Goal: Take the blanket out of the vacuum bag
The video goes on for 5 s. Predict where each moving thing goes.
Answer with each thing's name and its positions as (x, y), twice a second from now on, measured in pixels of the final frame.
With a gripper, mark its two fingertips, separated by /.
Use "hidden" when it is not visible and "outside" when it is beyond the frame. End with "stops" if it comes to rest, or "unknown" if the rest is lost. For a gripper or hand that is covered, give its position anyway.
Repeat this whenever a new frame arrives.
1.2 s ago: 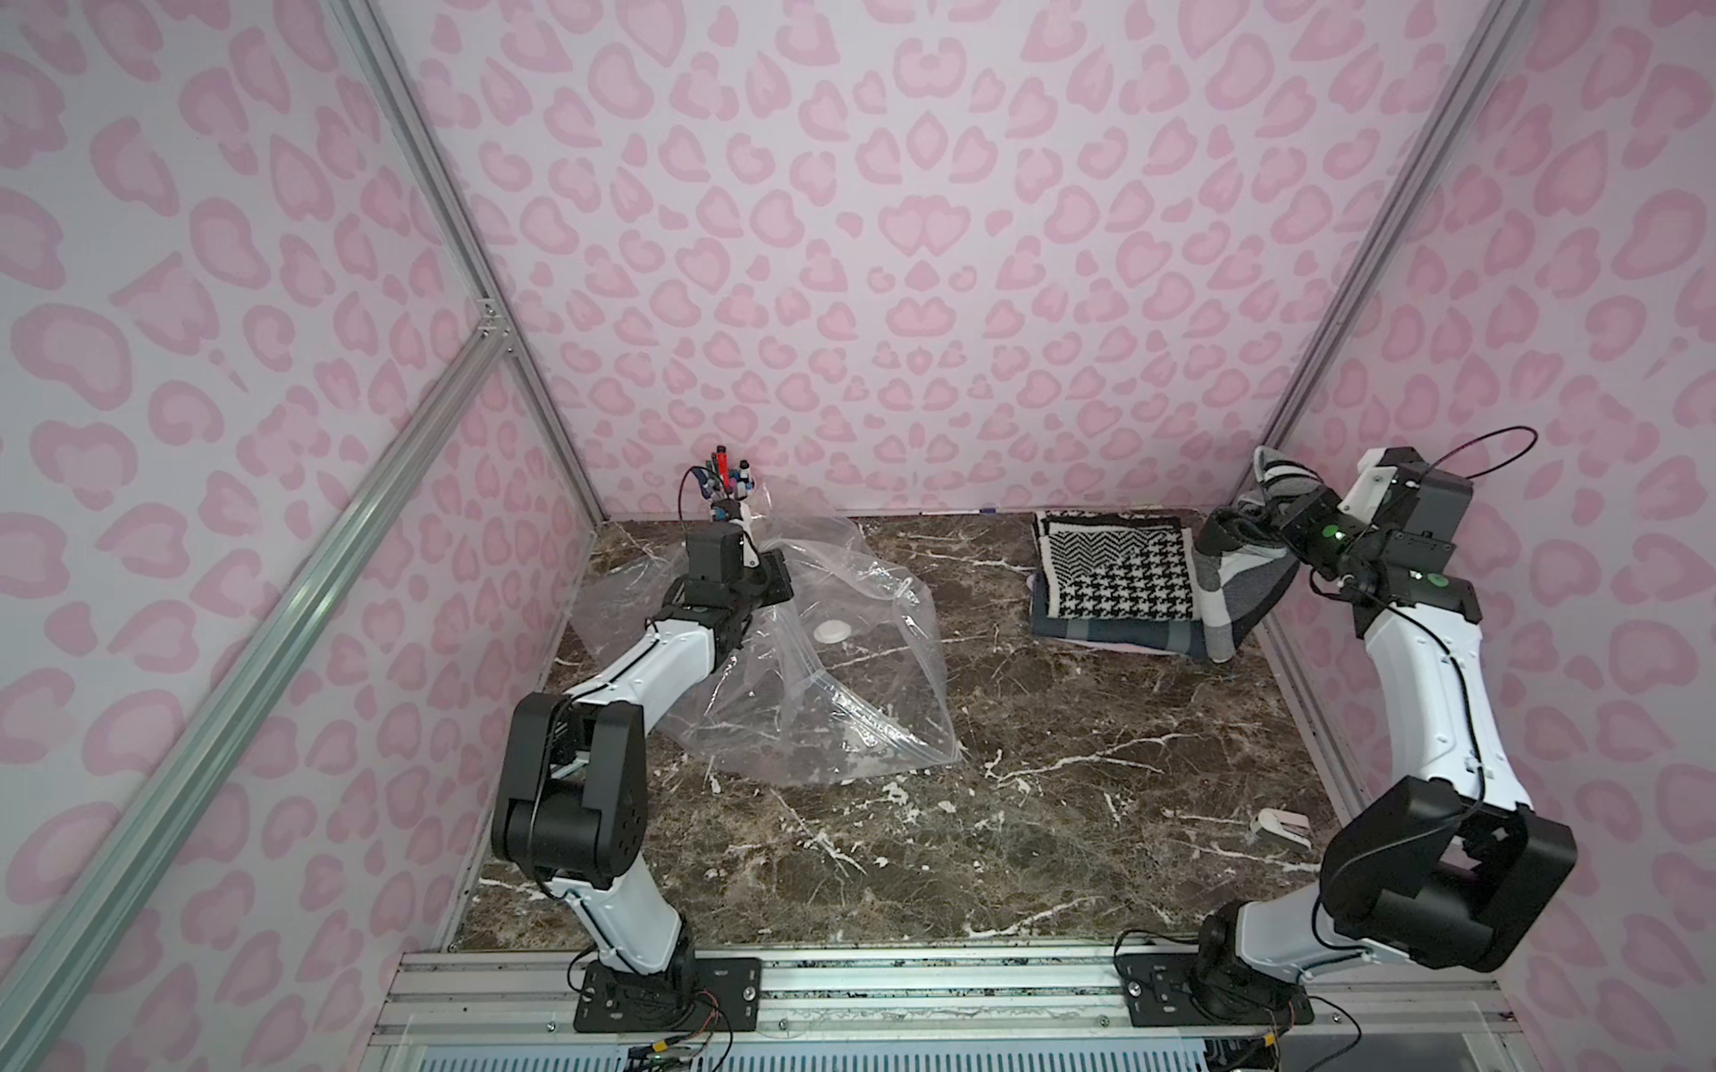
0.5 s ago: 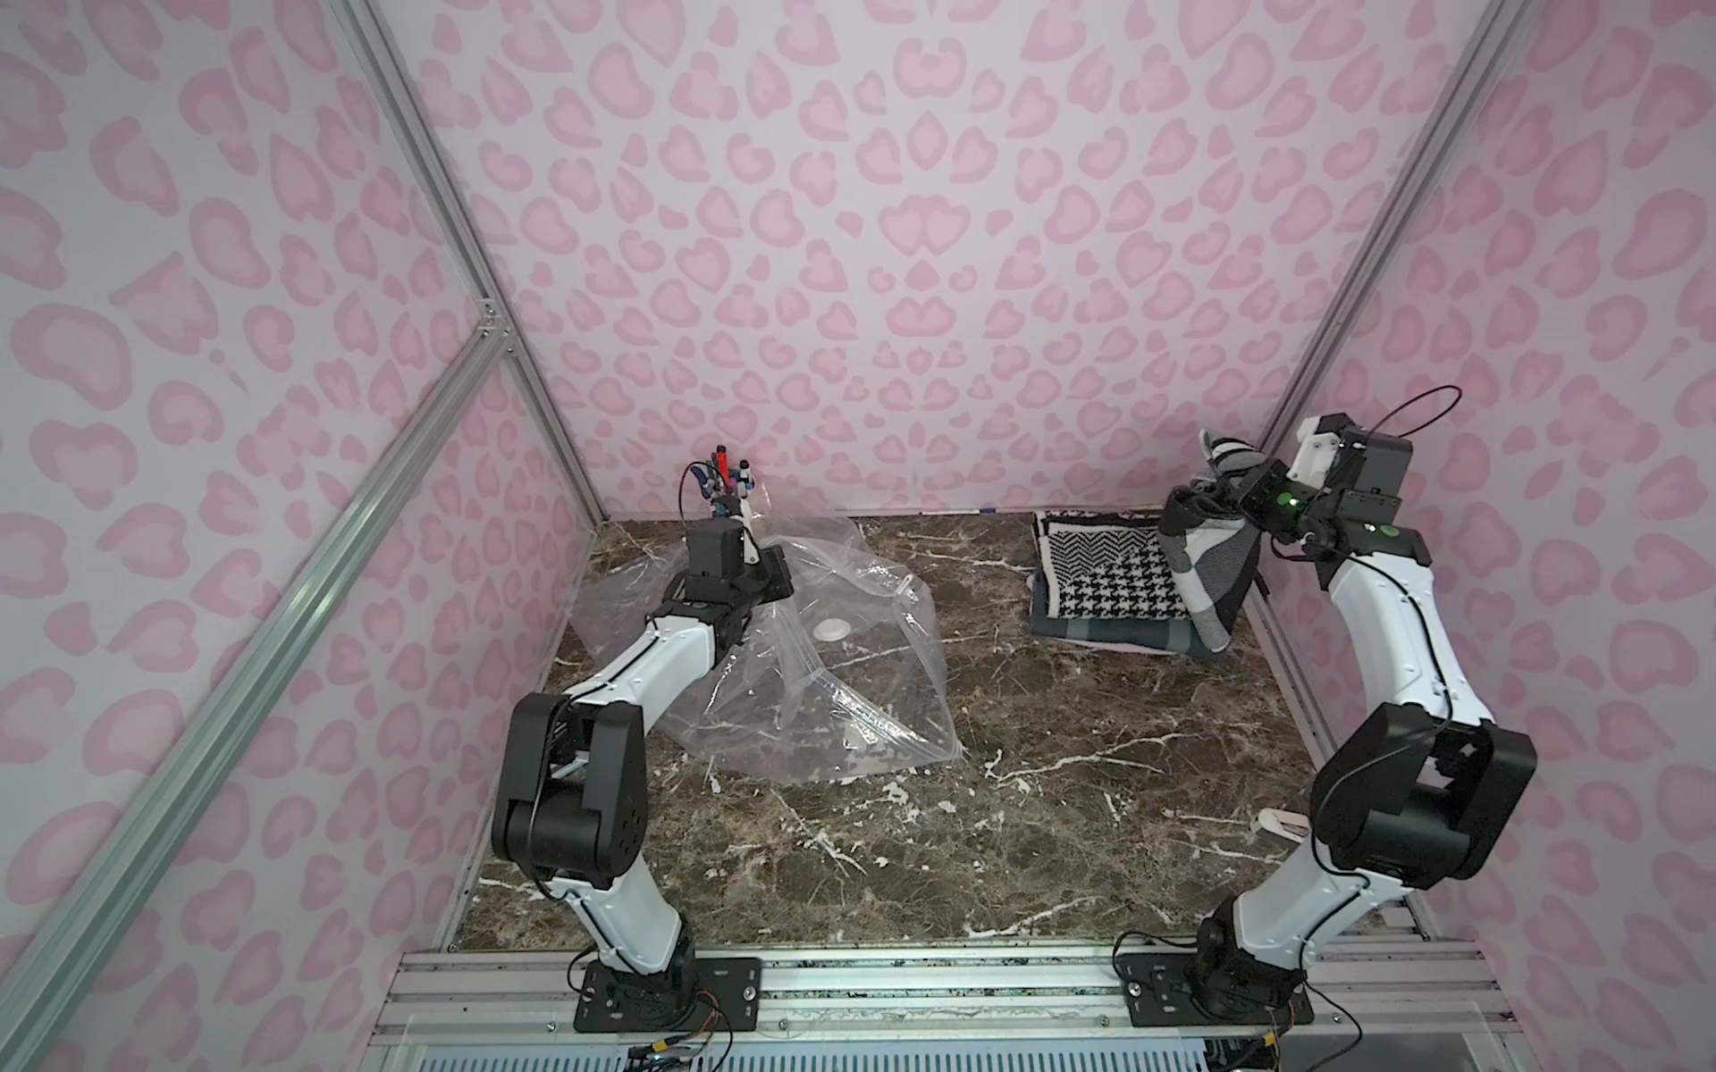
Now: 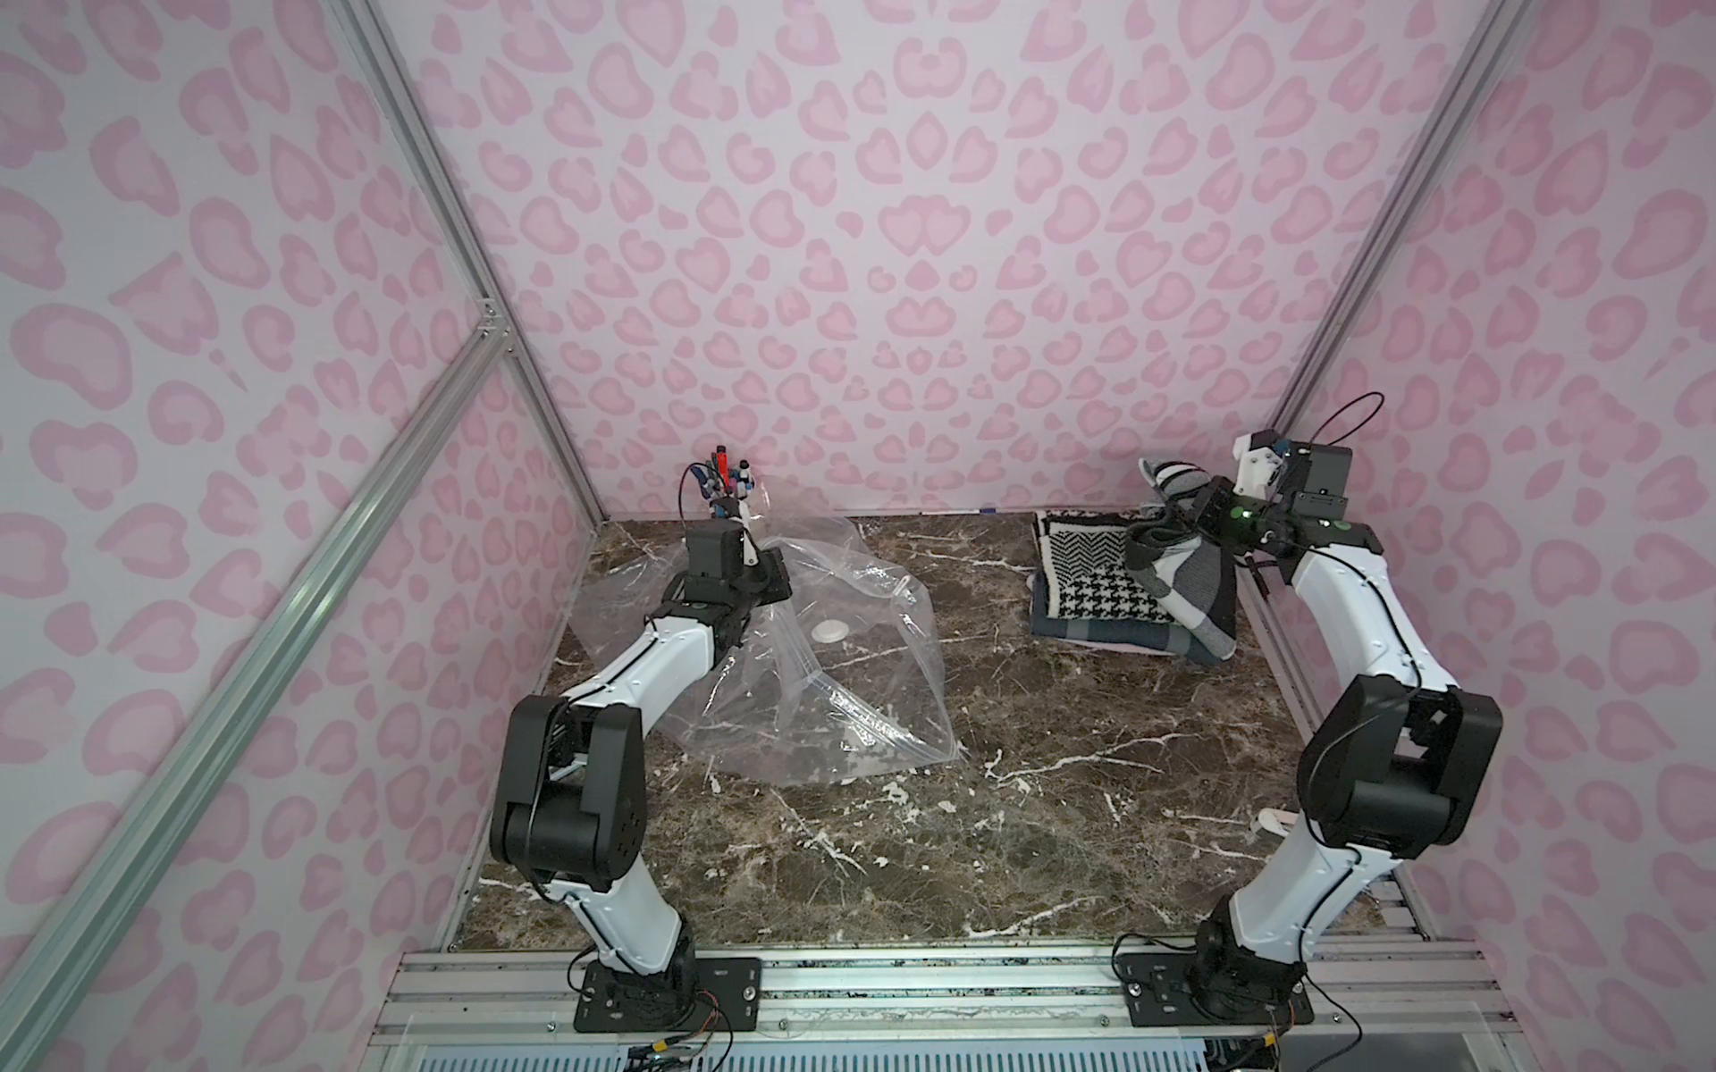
grey, black and white checked blanket: (1185, 560) (1174, 565) (1161, 568) (1145, 568) (1118, 571) stops
robot's right gripper: (1172, 499)/(1176, 502) (1152, 506)/(1156, 509) (1120, 514)/(1124, 517) (1094, 516)/(1098, 519) (1063, 518)/(1080, 527) (1032, 514)/(1045, 522) (1019, 532)/(1032, 541) (1027, 488)/(1048, 491) (1052, 526)/(1053, 526) (1052, 511)/(1053, 511) (1052, 504)/(1054, 504)

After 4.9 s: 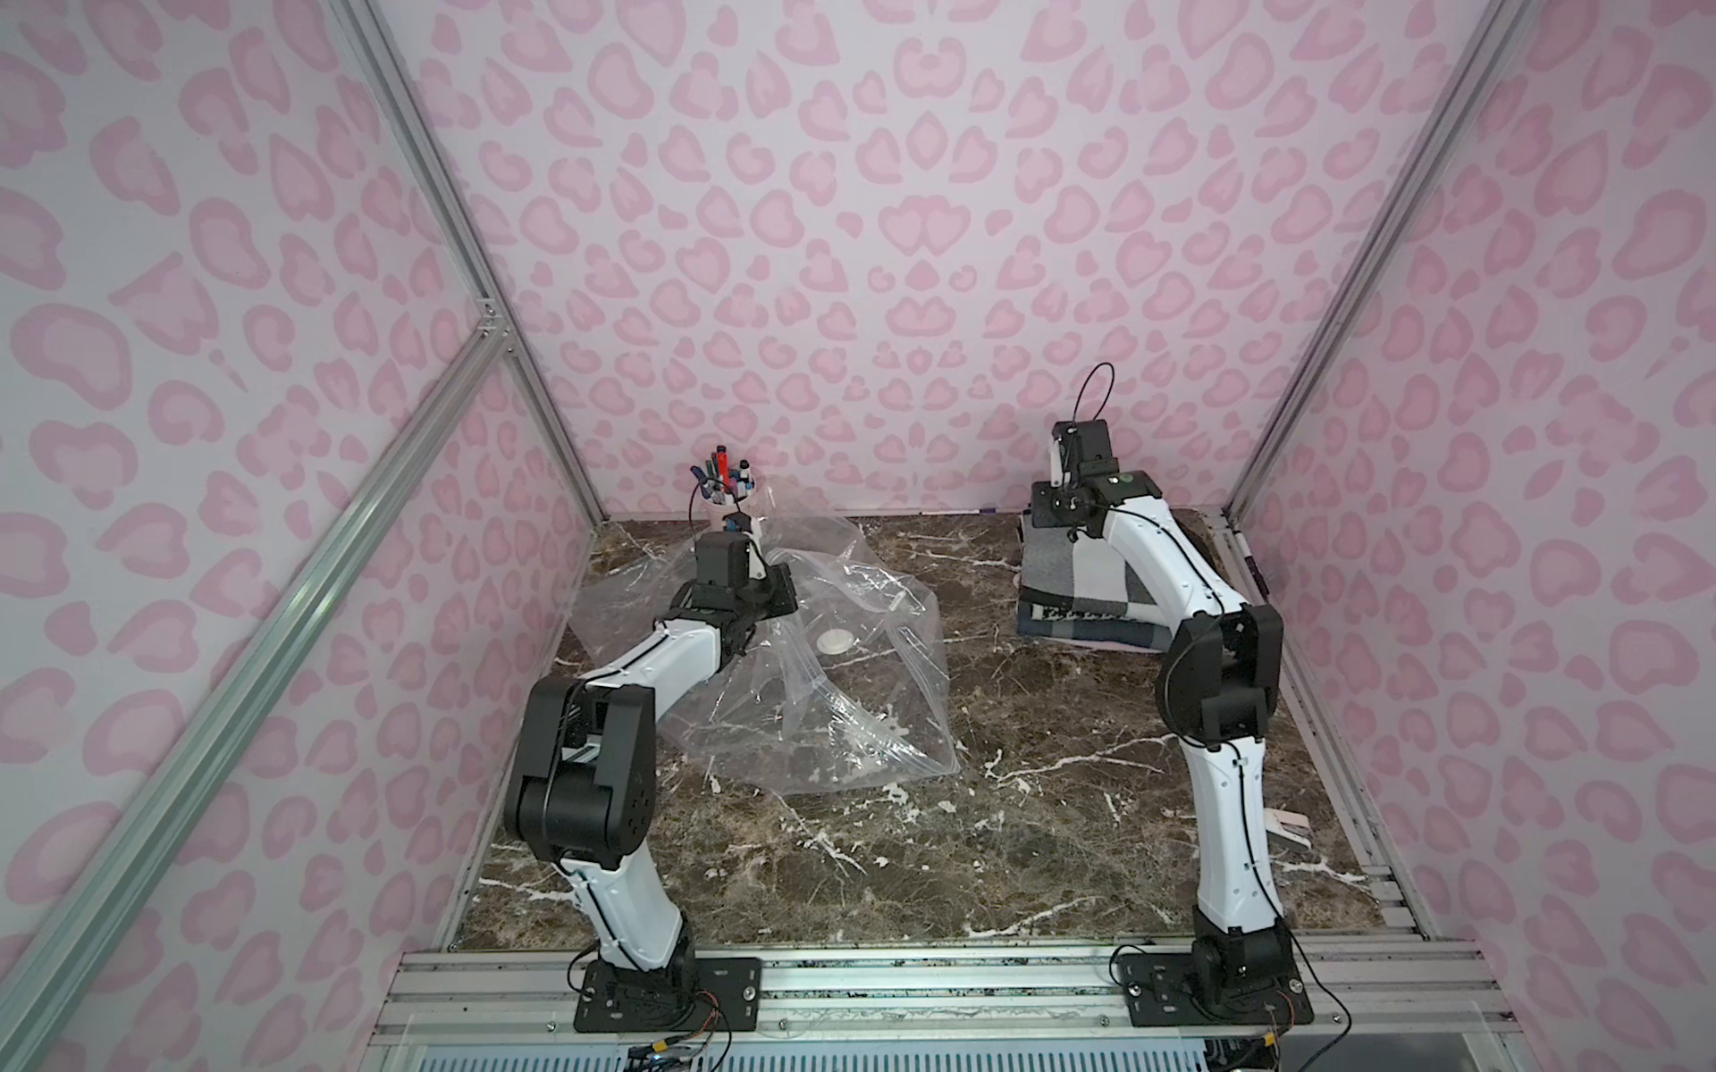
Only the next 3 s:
clear plastic vacuum bag: (791, 662) (822, 656) (861, 654) stops
robot's left gripper: (788, 581)/(789, 580) (822, 576)/(855, 572) (805, 564)/(858, 566) (799, 565)/(853, 569) (715, 585)/(782, 580) (664, 675)/(732, 659) (673, 667)/(739, 664)
robot's right gripper: (1051, 504)/(1052, 504) (1033, 504)/(1070, 502) (1055, 579)/(1094, 585) (1076, 536)/(1119, 541) (1148, 631)/(1198, 641) (1171, 704)/(1242, 725) (1145, 664)/(1212, 668)

